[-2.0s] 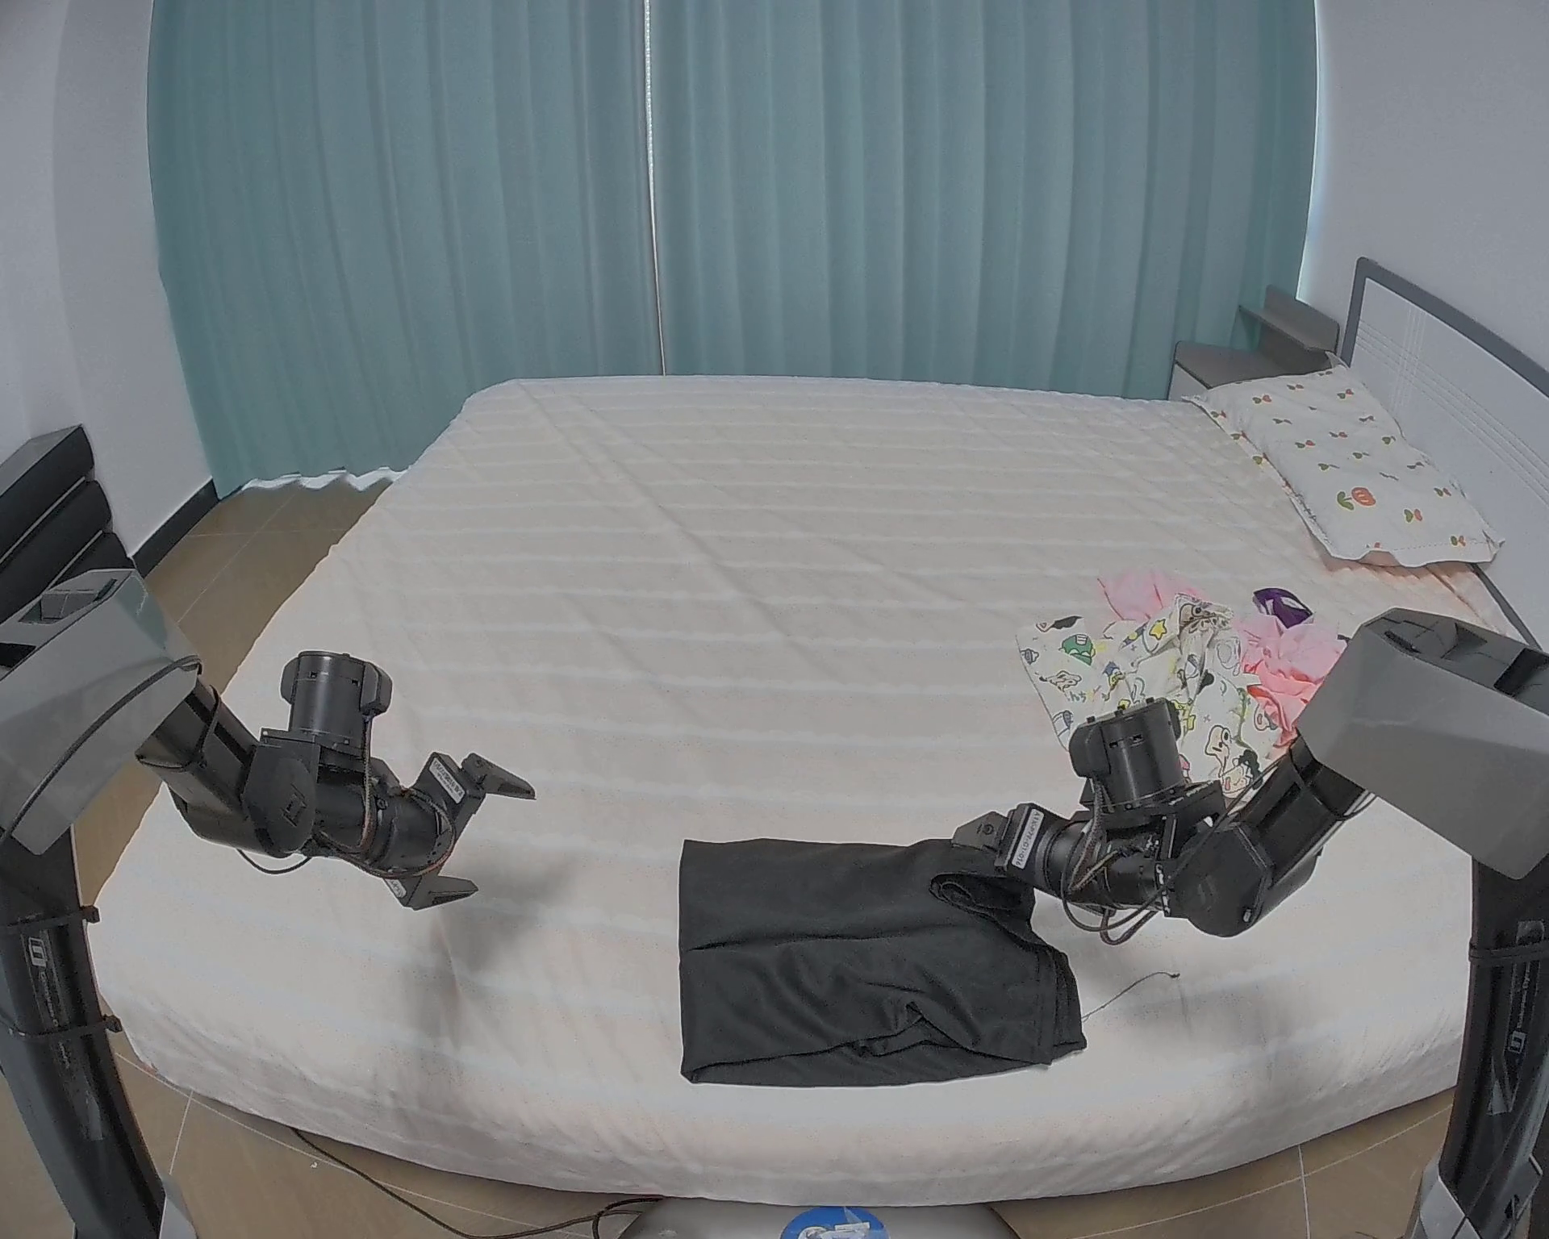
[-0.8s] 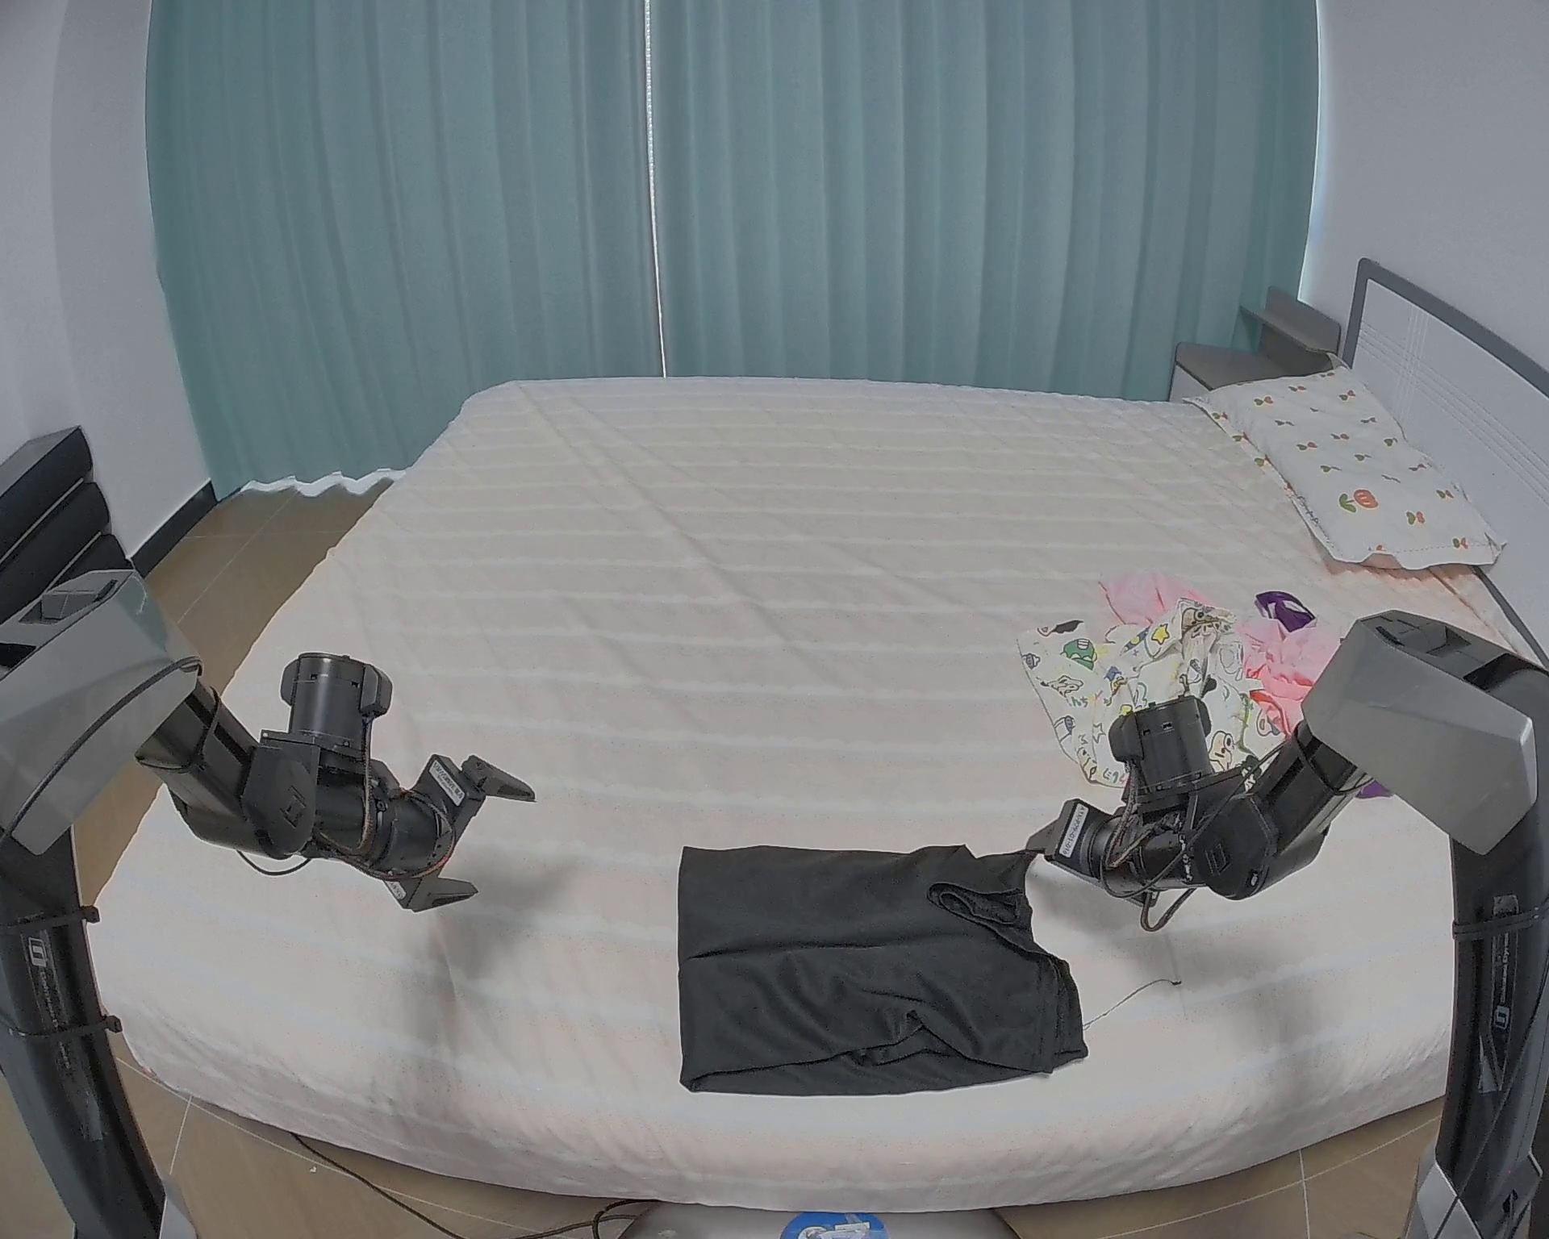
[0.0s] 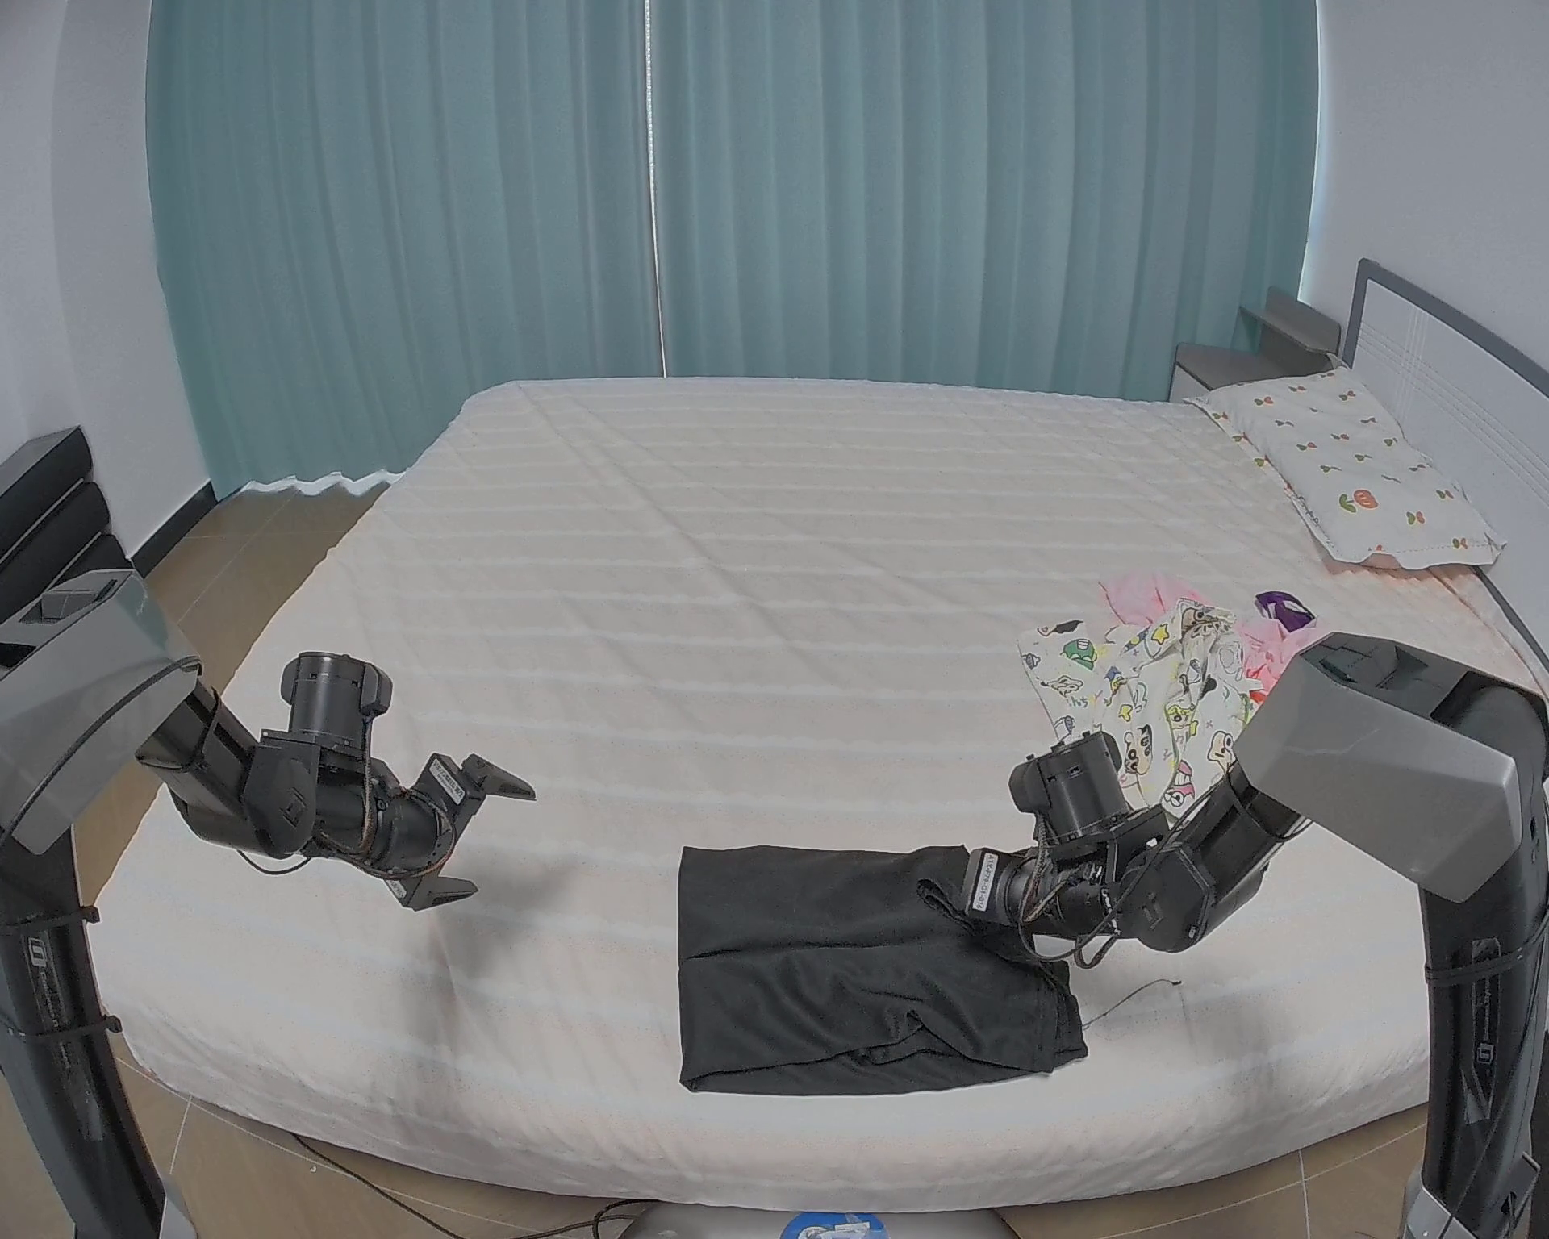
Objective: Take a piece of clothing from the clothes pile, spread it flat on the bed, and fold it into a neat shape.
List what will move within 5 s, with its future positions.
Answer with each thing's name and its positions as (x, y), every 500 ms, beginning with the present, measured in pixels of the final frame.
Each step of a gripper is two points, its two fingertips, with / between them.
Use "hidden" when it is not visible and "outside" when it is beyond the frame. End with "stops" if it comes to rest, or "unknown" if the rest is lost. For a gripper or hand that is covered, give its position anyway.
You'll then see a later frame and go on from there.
black folded garment: (869, 970) (869, 970) (874, 968) (874, 968) (874, 968) (879, 966) (879, 966) (879, 966) (880, 961) (884, 950) (885, 928)
robot's right gripper: (986, 888)/(992, 890) (1040, 861)/(1045, 863) (1039, 850)/(1101, 881) (943, 848)/(1044, 872) (975, 878)/(1077, 889) (1042, 852)/(1136, 876) (1043, 806)/(1121, 857) (1020, 825)/(1075, 859) (1067, 827)/(1071, 831) (1030, 812)/(1105, 866) (1006, 918)/(1088, 947)

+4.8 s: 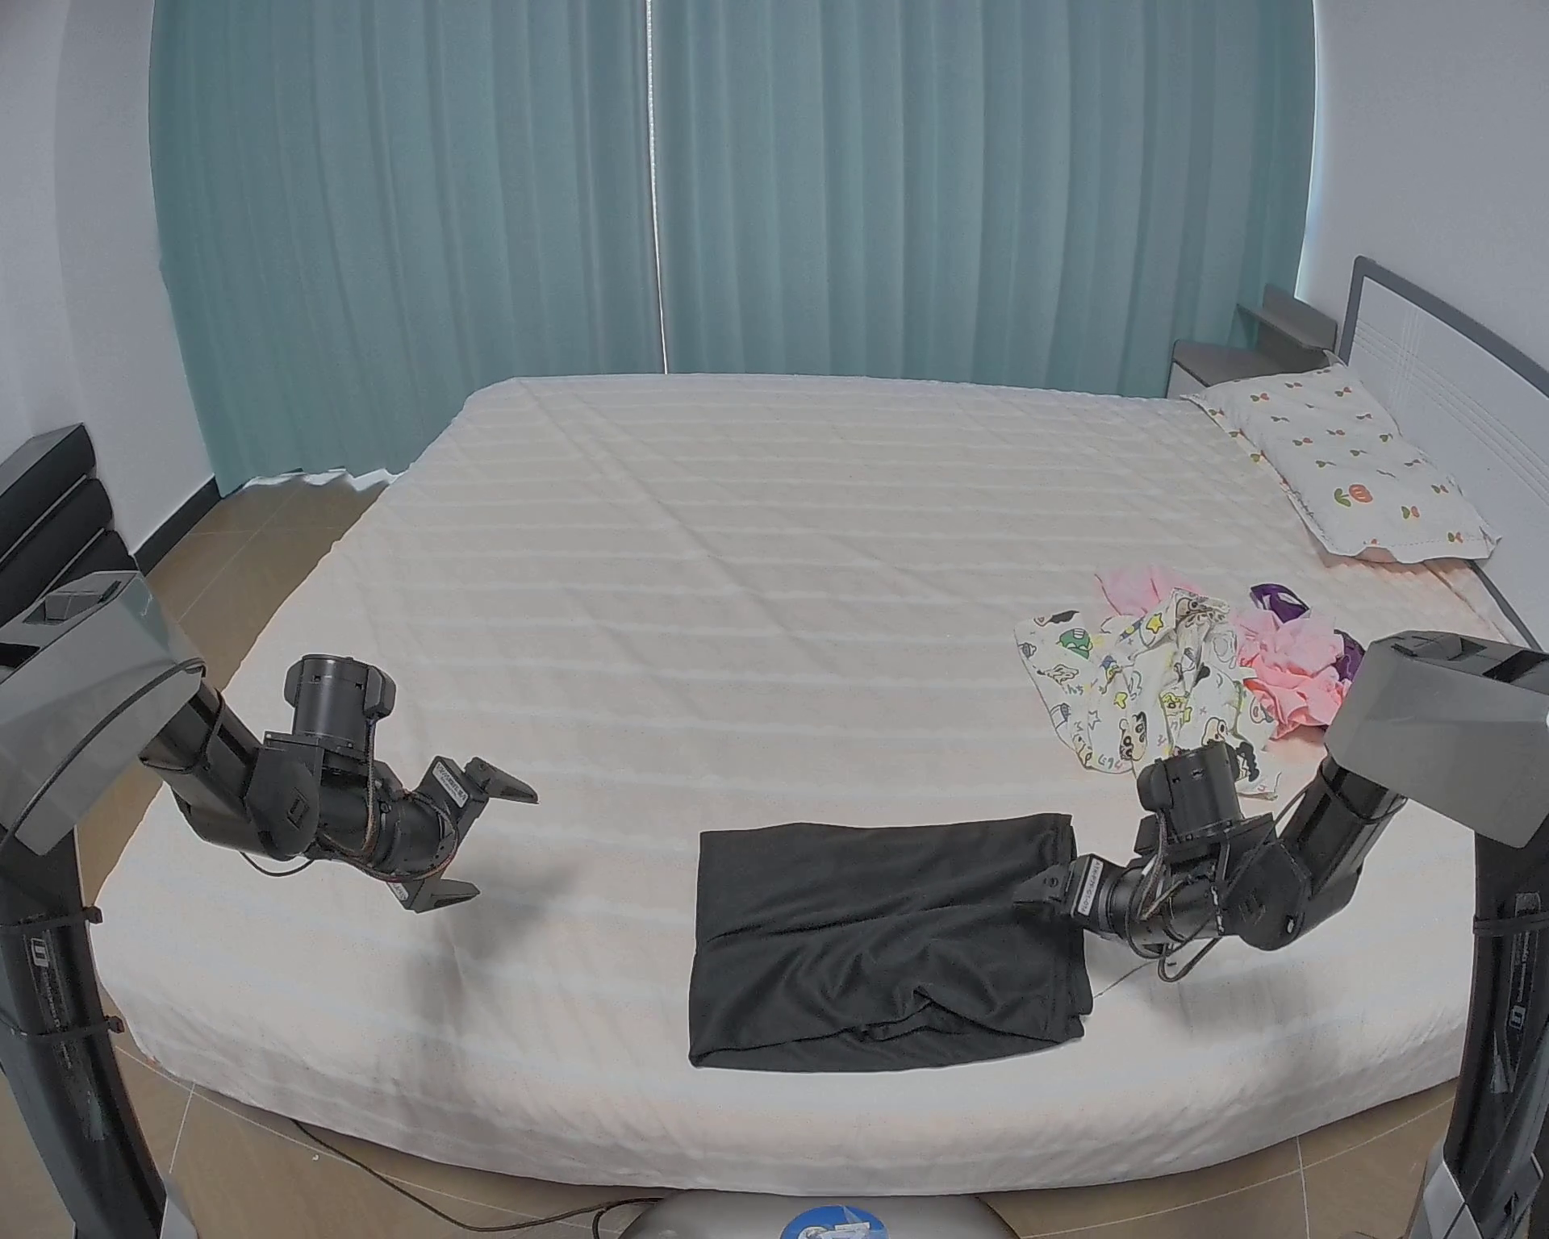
black folded garment: (886, 944) (883, 905) (883, 905) (890, 905) (893, 905) (893, 905) (895, 906) (898, 908) (902, 922) (908, 971) (908, 982)
robot's right gripper: (1019, 895)/(1103, 928) (1002, 927)/(1084, 955) (1045, 966)/(1050, 967) (1074, 975)/(1079, 976) (1055, 981)/(1123, 984) (1024, 971)/(1110, 982) (1085, 992)/(1090, 993) (1065, 986)/(1133, 989) (1043, 851)/(1119, 898) (1038, 805)/(1108, 858) (1072, 831)/(1076, 834)

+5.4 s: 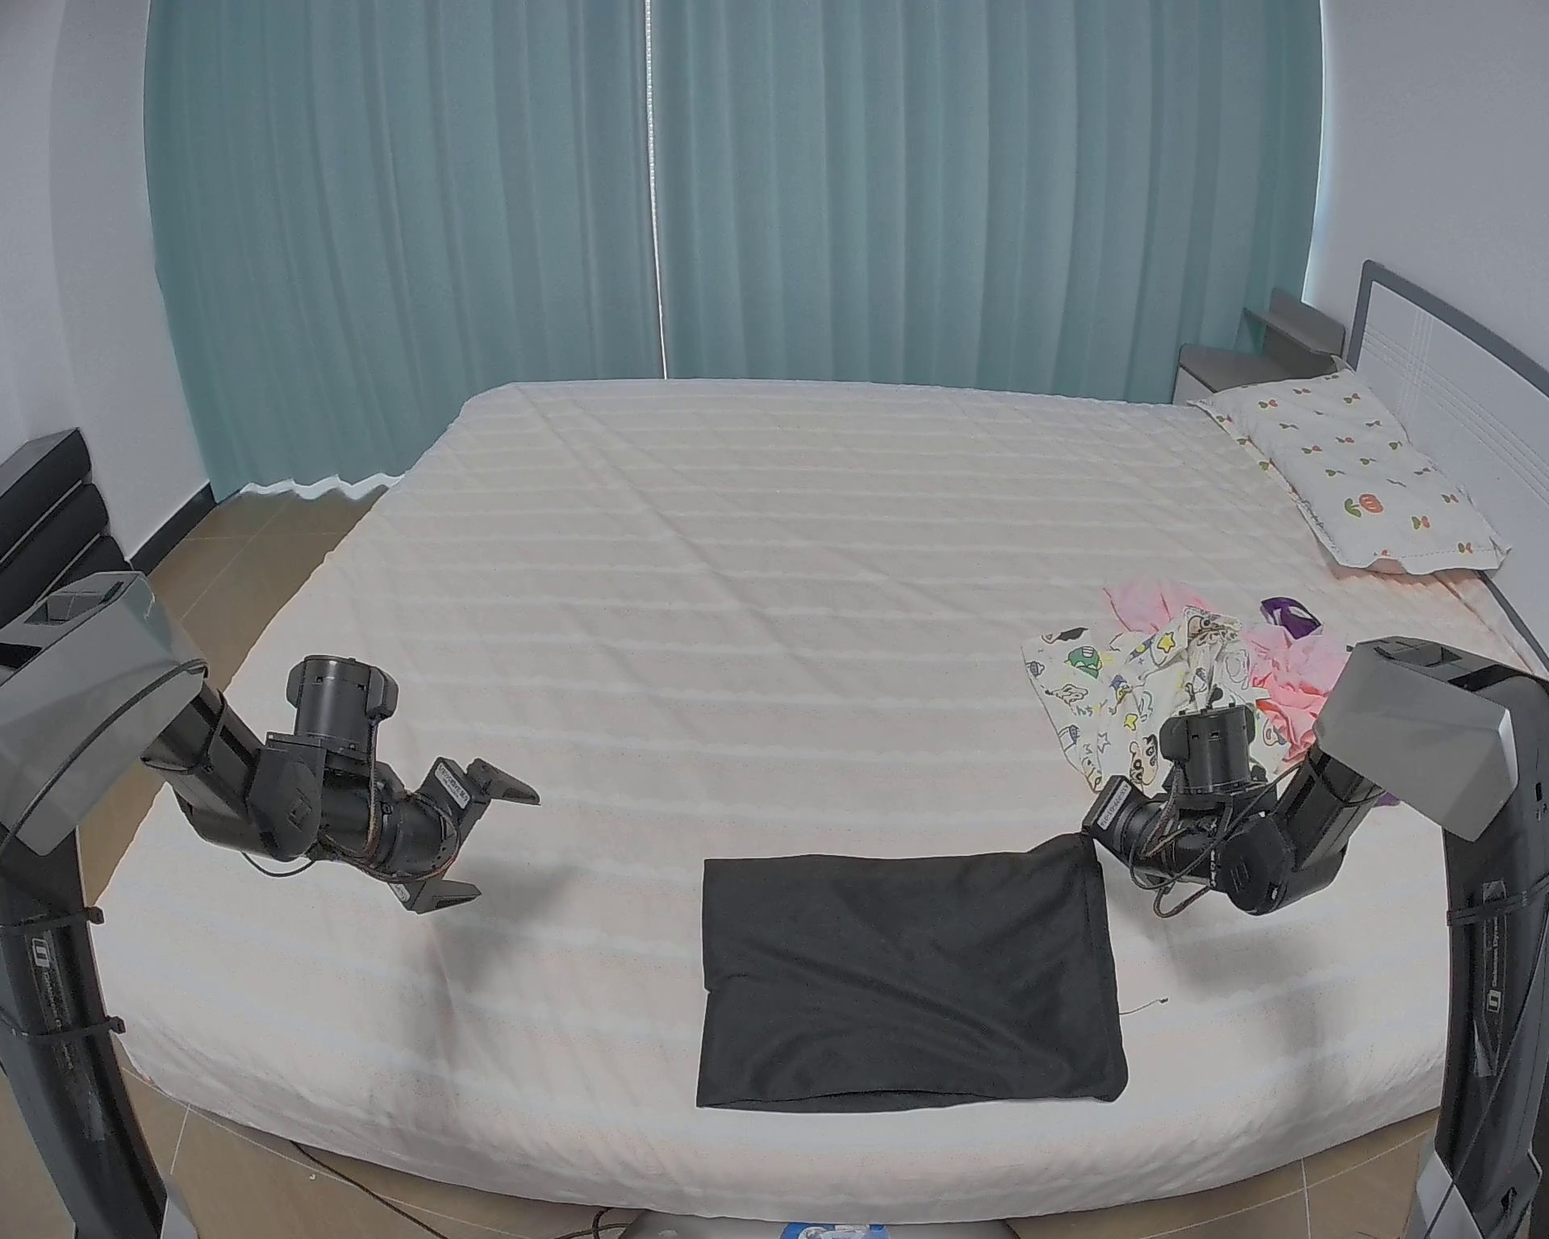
robot's right gripper: (1091, 820)/(1095, 823) (1105, 823)/(1108, 826) (1077, 814)/(1140, 867) (1039, 907)/(1116, 932) (997, 940)/(1078, 957) (992, 963)/(1033, 969) (1022, 955)/(1028, 957) (1038, 940)/(1043, 942) (1050, 926)/(1055, 928) (1057, 923)/(1063, 925) (1061, 920)/(1066, 922)

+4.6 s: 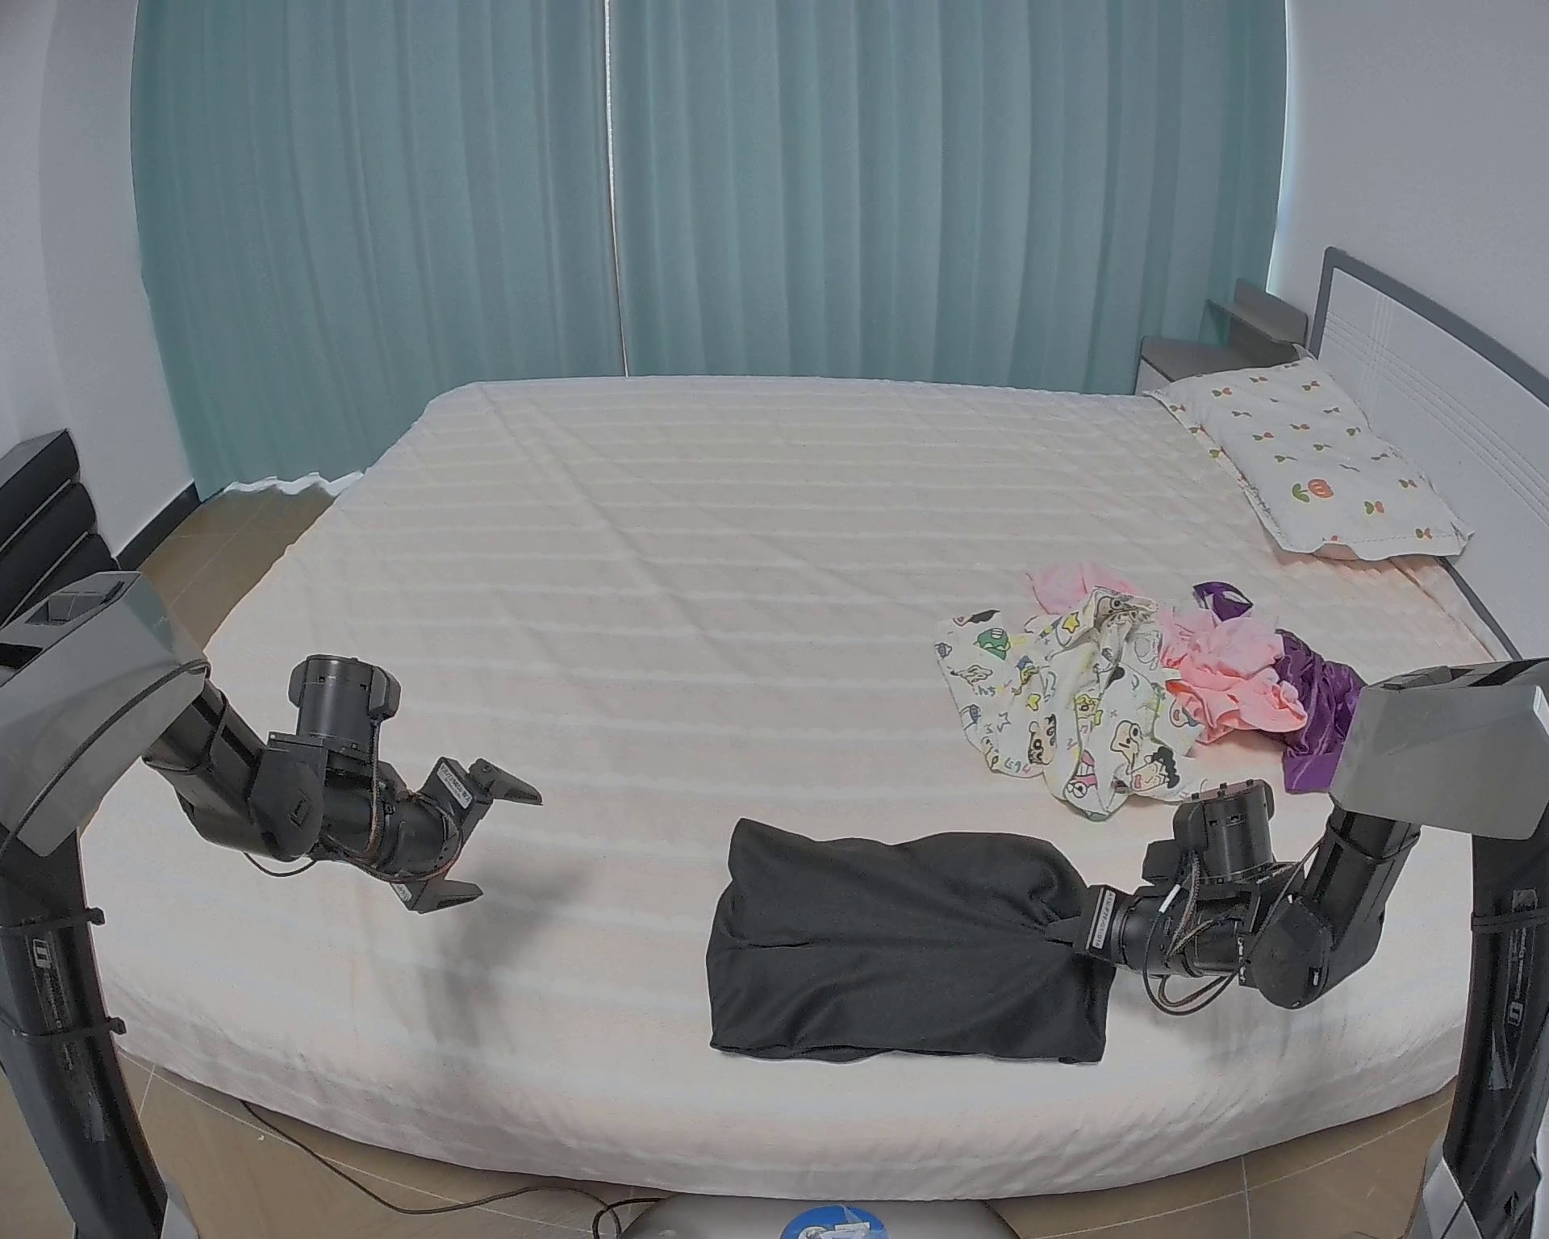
black folded garment: (908, 949) (904, 950) (885, 954) (871, 963) (862, 968) (851, 969) (840, 970) (833, 980) (833, 980) (825, 980) (803, 974)
robot's left gripper: (481, 887)/(538, 797) (481, 887)/(538, 798) (481, 887)/(538, 797) (483, 886)/(540, 797) (555, 869)/(632, 797) (620, 883)/(702, 816) (626, 893)/(710, 826) (614, 881)/(704, 830) (629, 881)/(719, 833) (650, 860)/(655, 858) (612, 839)/(616, 837)
robot's right gripper: (1058, 922)/(1064, 924) (1061, 921)/(1066, 923) (1052, 922)/(1067, 928) (1031, 898)/(1106, 928) (1024, 885)/(1097, 922) (1020, 888)/(1092, 926) (1021, 883)/(1093, 922) (1020, 884)/(1092, 922) (1019, 884)/(1092, 922) (1019, 885)/(1092, 923) (1006, 886)/(1079, 922)

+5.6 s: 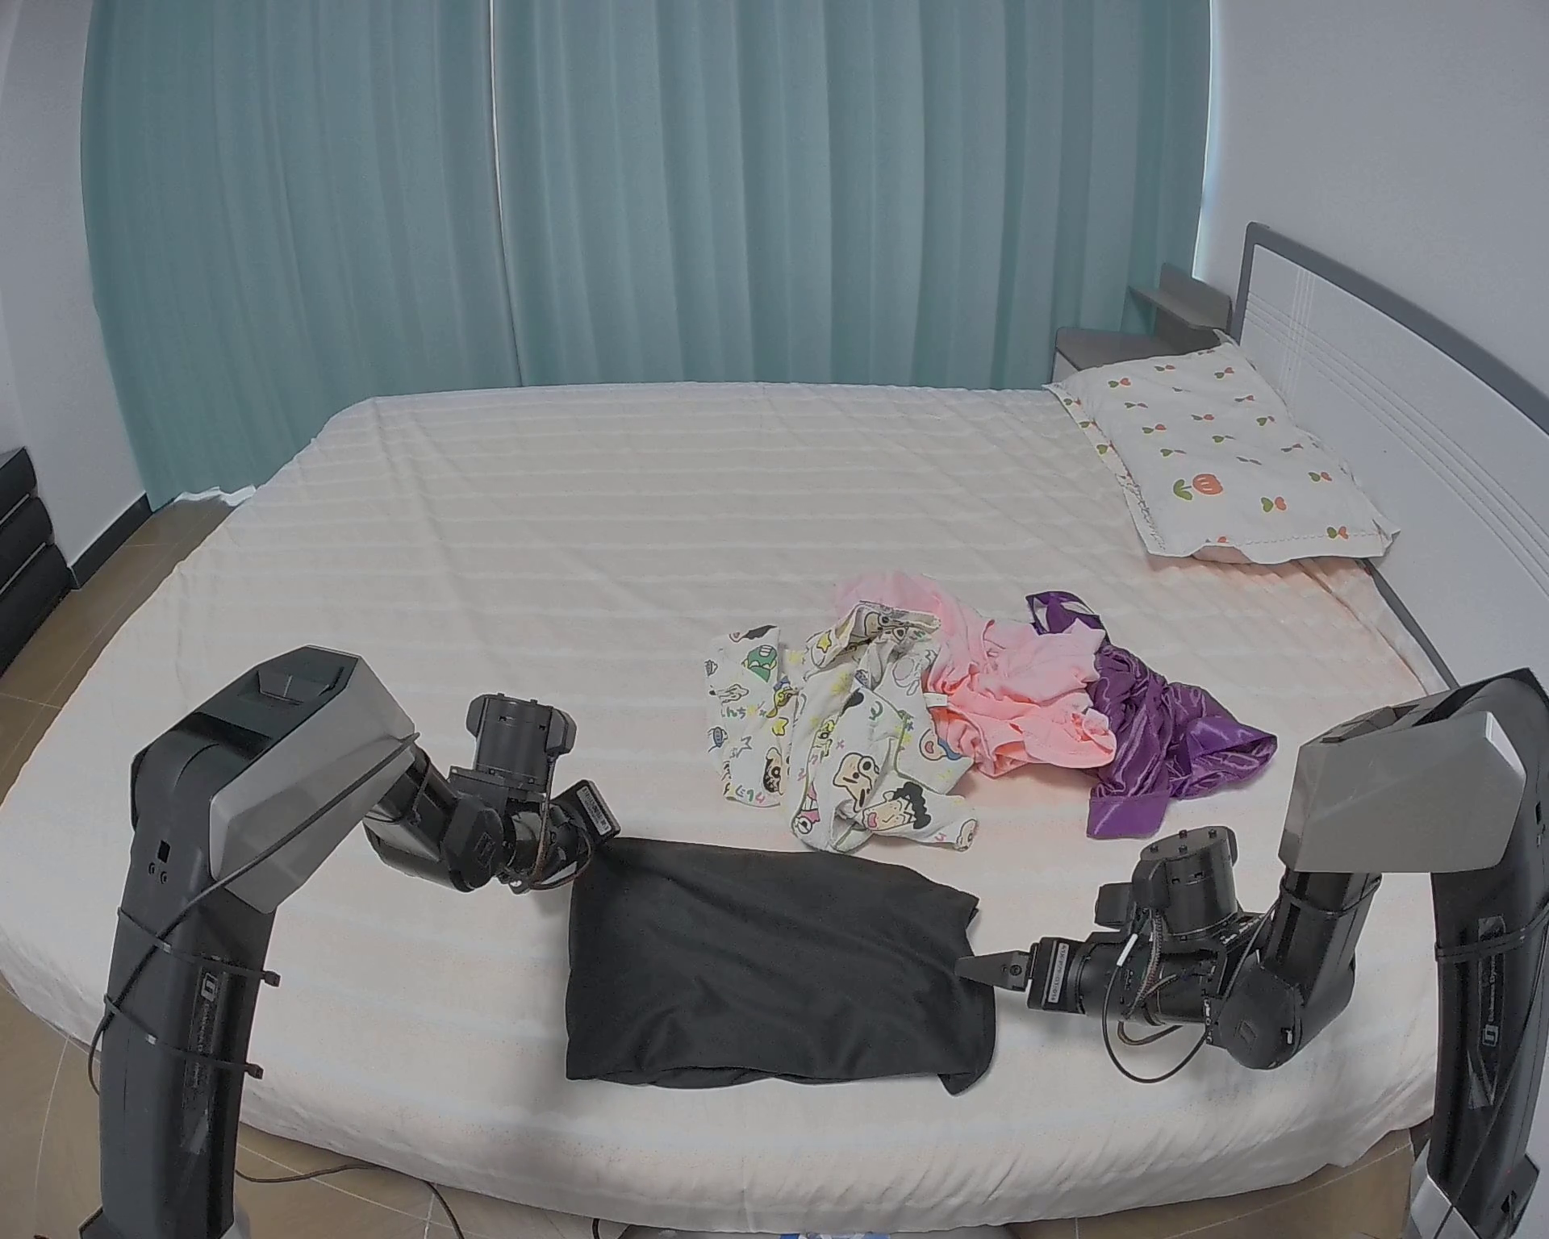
robot's left gripper: (578, 842)/(601, 827) (538, 861)/(616, 808) (528, 867)/(606, 814) (526, 886)/(606, 832) (542, 958)/(631, 916) (556, 961)/(645, 915) (552, 946)/(641, 899) (547, 948)/(637, 901) (542, 952)/(631, 906) (526, 949)/(615, 898) (435, 896)/(523, 834)
robot's right gripper: (961, 958)/(1041, 971) (937, 1003)/(1011, 1005) (995, 1029)/(1000, 1029) (973, 1021)/(1044, 1017) (949, 947)/(1031, 964) (921, 868)/(1002, 911) (951, 887)/(968, 895) (974, 866)/(979, 868) (998, 852)/(1002, 854) (987, 781)/(1064, 839) (1062, 731)/(1140, 798)

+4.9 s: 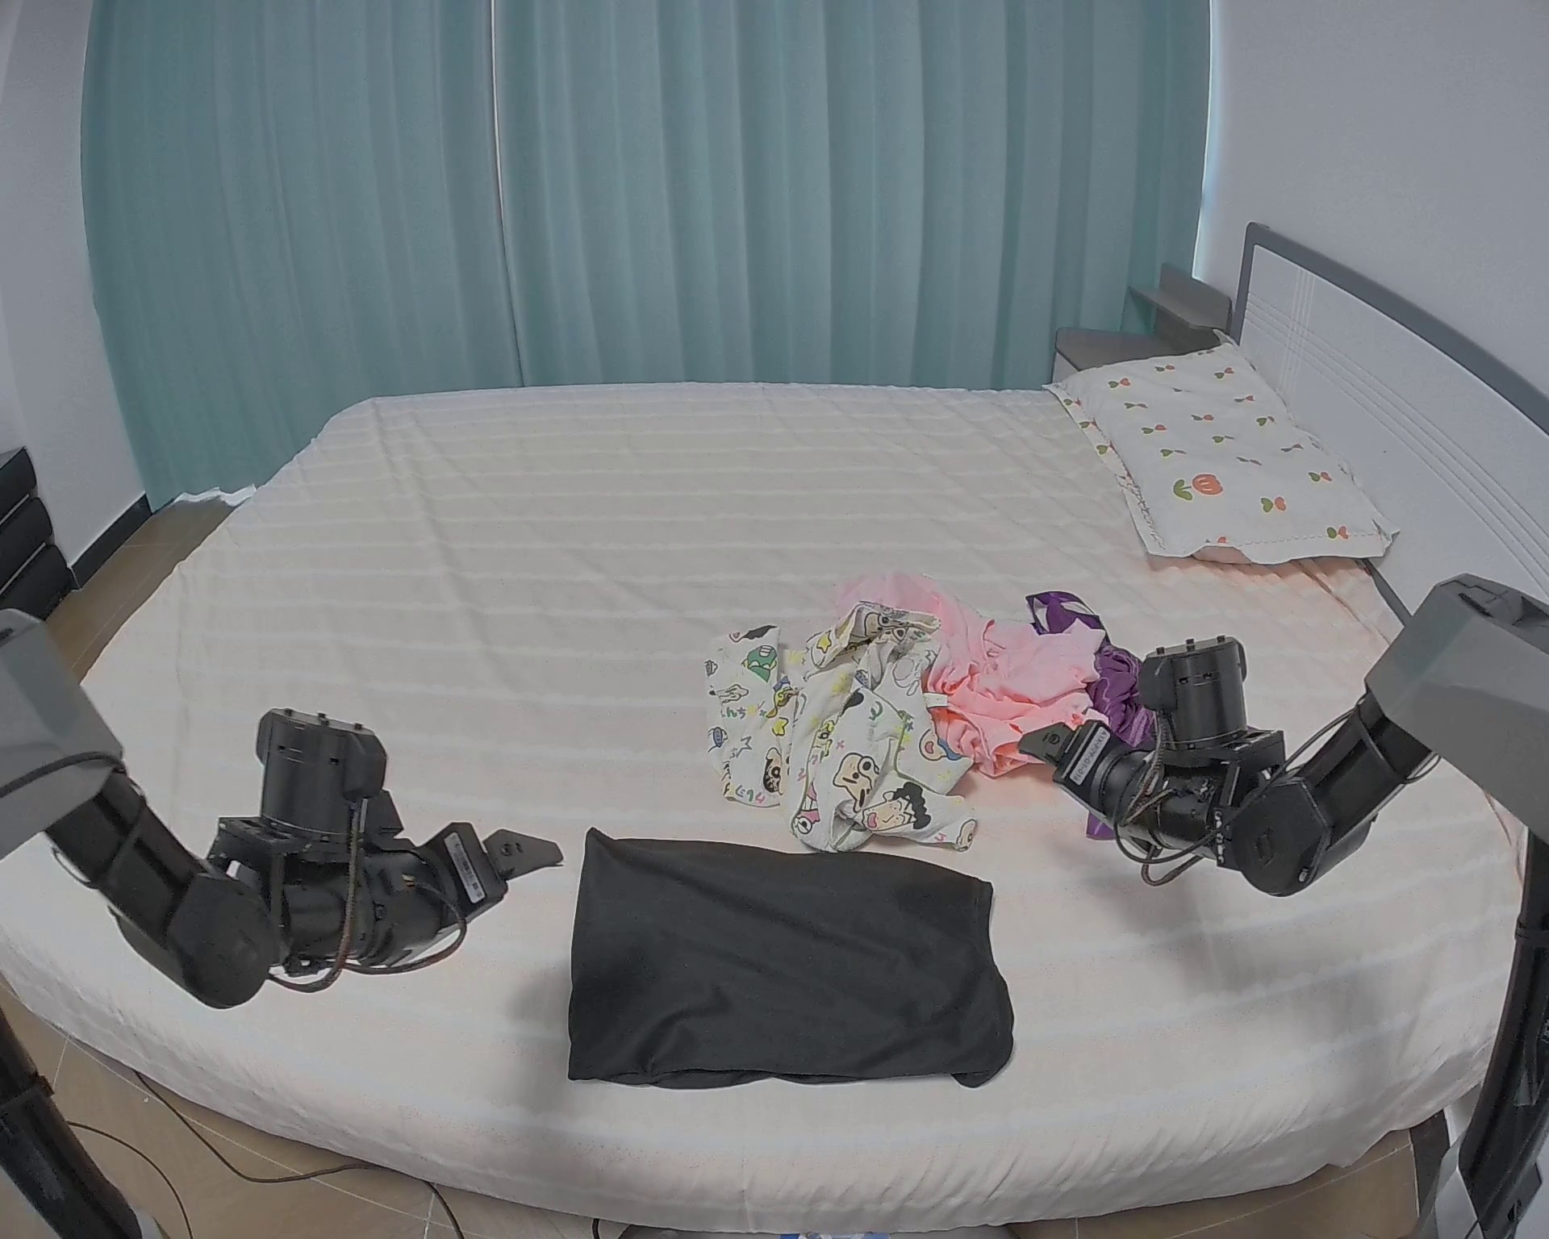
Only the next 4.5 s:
robot's left gripper: (459, 909)/(548, 849) (336, 859)/(418, 787) (160, 878)/(226, 820) (42, 984)/(117, 978) outside/(59, 1004) (44, 1019)/(138, 1054) (73, 1033)/(182, 1091) stops
robot's right gripper: (1039, 736)/(1117, 801) (1177, 714)/(1254, 786) (1362, 801)/(1428, 841) (1454, 962)/(1512, 969) (1473, 1017)/(1540, 993) (1451, 1051)/(1533, 992) (1506, 1004)/outside (1506, 1003)/outside (1469, 1029)/outside (1457, 1041)/(1540, 987)

